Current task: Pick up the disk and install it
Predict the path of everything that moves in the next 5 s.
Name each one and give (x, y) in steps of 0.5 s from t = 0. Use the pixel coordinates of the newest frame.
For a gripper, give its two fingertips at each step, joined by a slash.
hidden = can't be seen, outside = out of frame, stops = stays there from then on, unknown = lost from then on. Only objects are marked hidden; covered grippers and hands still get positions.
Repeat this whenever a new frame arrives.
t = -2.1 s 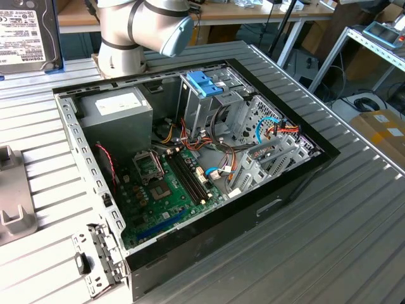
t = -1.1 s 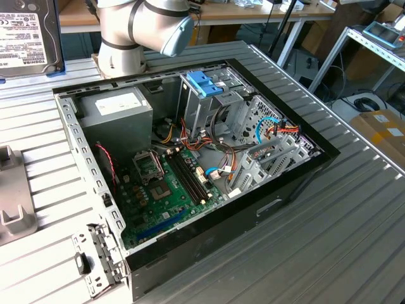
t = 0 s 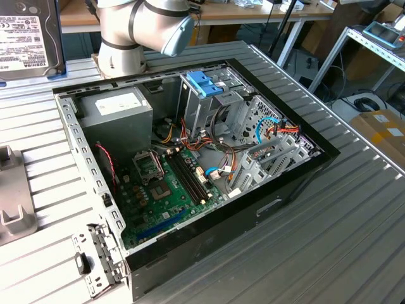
hard disk in blue caddy: (10, 23) (11, 24) (11, 26) (12, 27) (12, 29) (13, 30) (13, 32) (14, 33) (14, 35) (15, 37) (15, 39)

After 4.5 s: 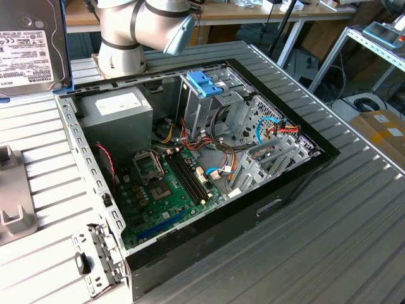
hard disk in blue caddy: (15, 37) (15, 39) (15, 41) (16, 43) (17, 45) (17, 47) (18, 50) (19, 53) (20, 55) (20, 57) (21, 60)

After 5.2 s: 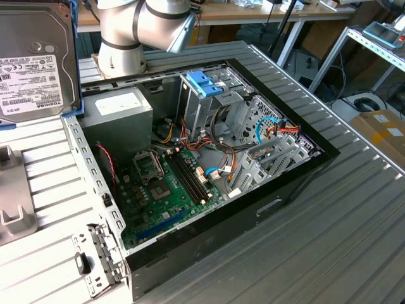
hard disk in blue caddy: (22, 61) (22, 64) (23, 67) (24, 69) (25, 72) (26, 75) (27, 78) (28, 82) (29, 85) (30, 90) (31, 94)

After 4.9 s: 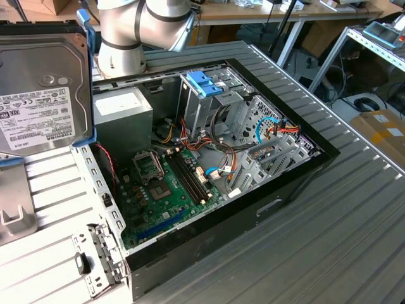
hard disk in blue caddy: (31, 93) (32, 96) (33, 99) (34, 102) (34, 105) (35, 108) (36, 111) (37, 114) (38, 117) (39, 120) (40, 124)
gripper: outside outside outside outside outside outside outside outside/(1, 109) outside/(2, 113) outside/(3, 117) outside/(4, 122)

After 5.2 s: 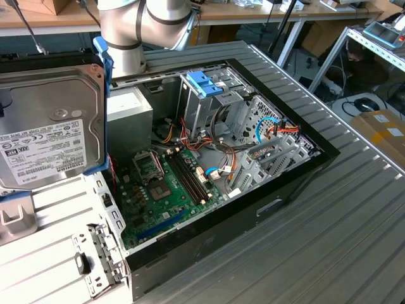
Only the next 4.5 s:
hard disk in blue caddy: (40, 125) (55, 132) (67, 135) (75, 132) (83, 130) (88, 128) (95, 127) (101, 125) (108, 124) (113, 123)
gripper: outside/(5, 123) (12, 112)/(23, 141) (36, 107)/(48, 135) (49, 105)/(61, 132) (56, 103)/(68, 130) (62, 102)/(74, 129) (69, 101)/(82, 127) (76, 100)/(89, 125) (85, 98)/(98, 123) (92, 97)/(105, 122)

